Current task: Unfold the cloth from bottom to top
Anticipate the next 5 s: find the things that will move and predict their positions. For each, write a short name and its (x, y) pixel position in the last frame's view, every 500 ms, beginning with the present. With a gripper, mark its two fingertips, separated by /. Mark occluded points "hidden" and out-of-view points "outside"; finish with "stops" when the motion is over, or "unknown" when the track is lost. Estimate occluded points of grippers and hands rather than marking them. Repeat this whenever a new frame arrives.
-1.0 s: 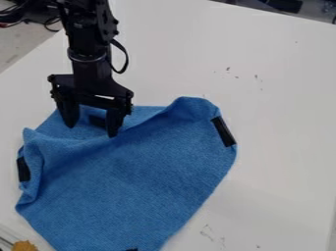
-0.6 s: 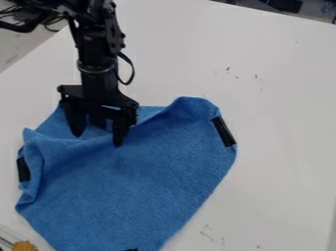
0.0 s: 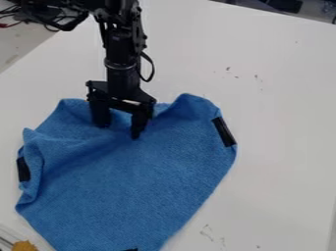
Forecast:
blue cloth: (120, 170) (119, 170) (120, 168) (122, 162) (123, 161) (123, 161) (123, 161) (123, 160) (121, 157) (120, 155) (119, 154)
black robot gripper: (102, 127)/(135, 139) (111, 132)/(124, 137) (114, 127)/(120, 129) (113, 113)/(124, 114) (109, 113)/(138, 118) (108, 113)/(139, 119) (112, 111)/(127, 114) (115, 99)/(123, 101) (117, 95)/(125, 96) (120, 93)/(129, 94) (122, 92)/(131, 93)

